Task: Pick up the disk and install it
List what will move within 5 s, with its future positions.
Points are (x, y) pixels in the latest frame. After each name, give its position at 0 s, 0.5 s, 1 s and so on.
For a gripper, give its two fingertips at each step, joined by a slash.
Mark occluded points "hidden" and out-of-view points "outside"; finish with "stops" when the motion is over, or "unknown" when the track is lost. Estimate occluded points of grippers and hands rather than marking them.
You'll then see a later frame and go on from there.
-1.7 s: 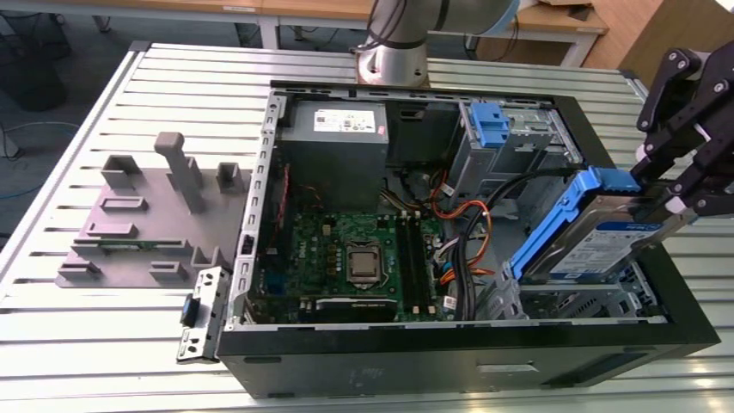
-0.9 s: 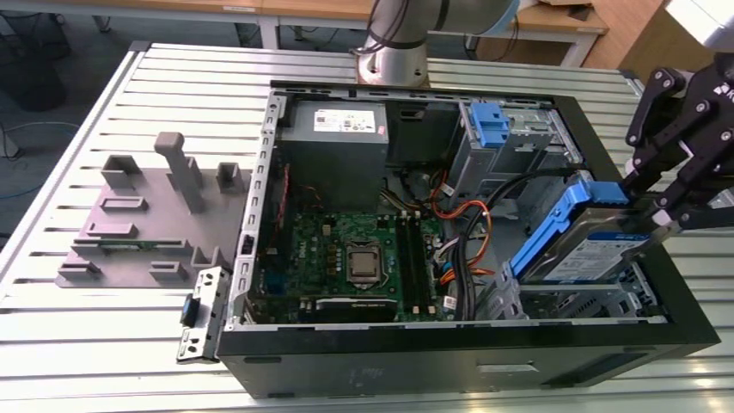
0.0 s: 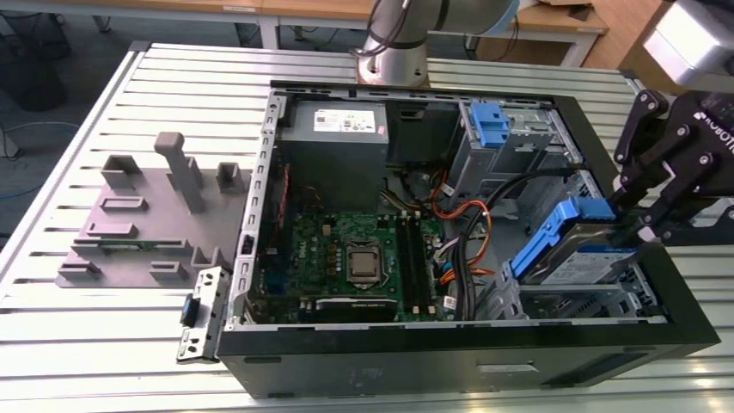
hard disk in blue caddy: (572, 250) (569, 254) (567, 257) (564, 260) (562, 263) (561, 264) (558, 266) (556, 269) (555, 270) (545, 281) (539, 288)
gripper: (601, 217)/(612, 242) (595, 224)/(607, 249) (590, 230)/(601, 255) (585, 236)/(596, 260) (583, 239)/(593, 263) (582, 240)/(592, 264) (578, 245)/(587, 268) (573, 249)/(582, 273) stops

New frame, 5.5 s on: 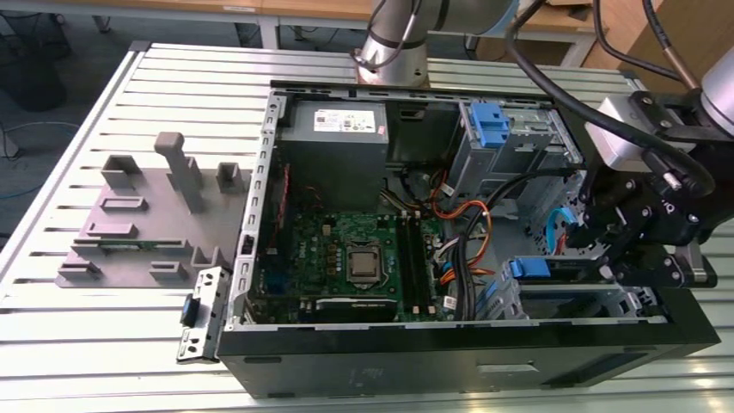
gripper: (569, 248)/(581, 277) (567, 250)/(578, 280) (566, 249)/(577, 279) (567, 249)/(578, 278) (567, 248)/(579, 278) (568, 247)/(580, 277) (568, 248)/(580, 277) (568, 248)/(580, 277) (570, 246)/(582, 275) (575, 241)/(587, 271) (578, 237)/(591, 267)

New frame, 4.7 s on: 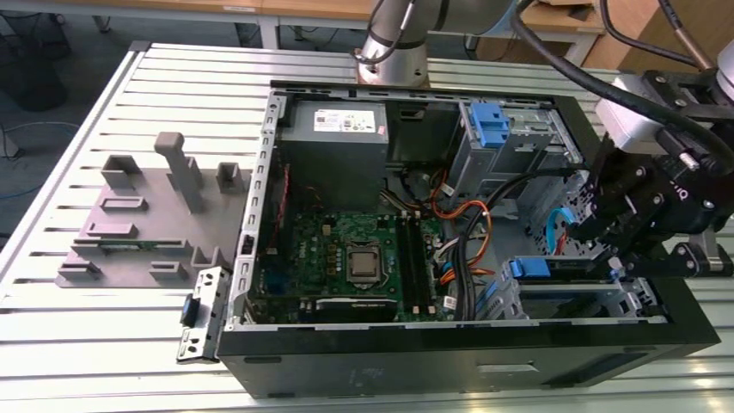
gripper: (576, 239)/(588, 270) (580, 235)/(593, 265) (578, 230)/(591, 260) (574, 222)/(586, 251) (572, 222)/(584, 250) (571, 223)/(583, 252) (571, 225)/(582, 254) stops

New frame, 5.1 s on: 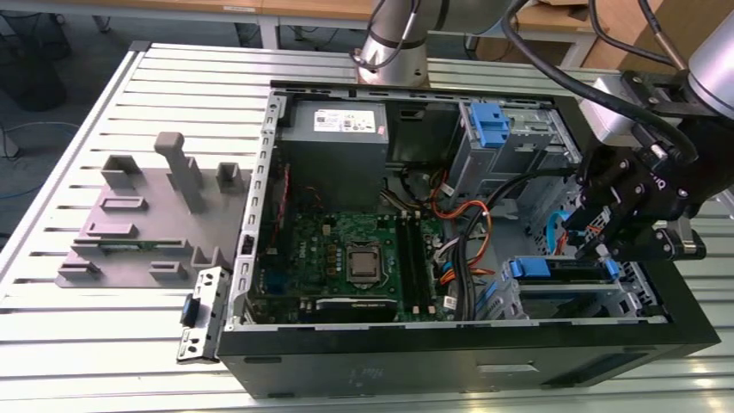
gripper: (567, 229)/(578, 257) (567, 230)/(578, 258) (567, 230)/(578, 258) (569, 237)/(574, 251) (570, 242)/(573, 247) (570, 242)/(573, 247) (571, 242)/(573, 248) (571, 243)/(573, 248) (571, 244)/(573, 249) stops

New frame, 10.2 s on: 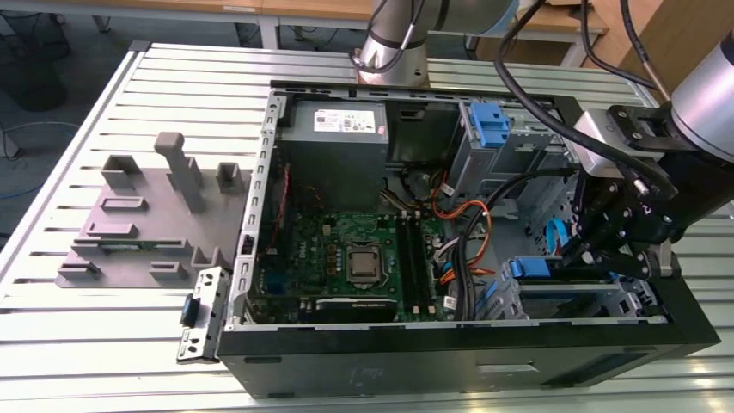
gripper: (564, 258)/(566, 263) (564, 258)/(566, 264) (563, 257)/(566, 265) (563, 254)/(568, 266) (569, 248)/(574, 260) (573, 243)/(578, 255) stops

